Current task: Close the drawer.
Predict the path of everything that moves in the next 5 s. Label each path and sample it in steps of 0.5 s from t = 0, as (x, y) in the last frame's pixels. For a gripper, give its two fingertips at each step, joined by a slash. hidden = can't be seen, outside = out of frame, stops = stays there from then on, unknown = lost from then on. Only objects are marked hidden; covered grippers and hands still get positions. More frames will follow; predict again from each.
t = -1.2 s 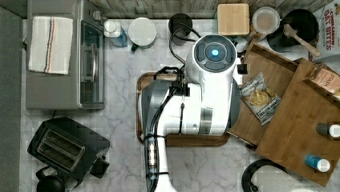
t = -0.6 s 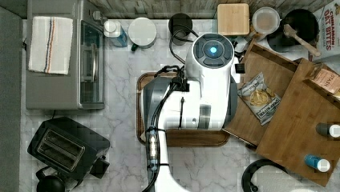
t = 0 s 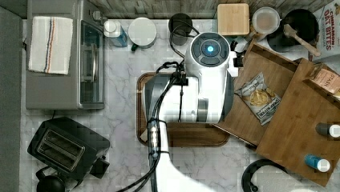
wooden drawer: (257, 95) (257, 95) (257, 95) (257, 95) (258, 95) (260, 96) (266, 99) (280, 106) (302, 117) hidden hidden
bag of potato chips: (259, 99) (259, 99) (259, 99) (259, 99) (260, 99) (262, 100) (268, 103) hidden hidden hidden hidden
gripper: (198, 79)/(194, 76) (203, 75)/(200, 72) (204, 74)/(200, 71) (206, 68)/(202, 66) (212, 70)/(208, 68) (216, 72)/(212, 70) (222, 73)/(218, 72) (238, 81)/(234, 79) (262, 92)/(258, 90) (265, 93)/(261, 91) (265, 93)/(261, 91)

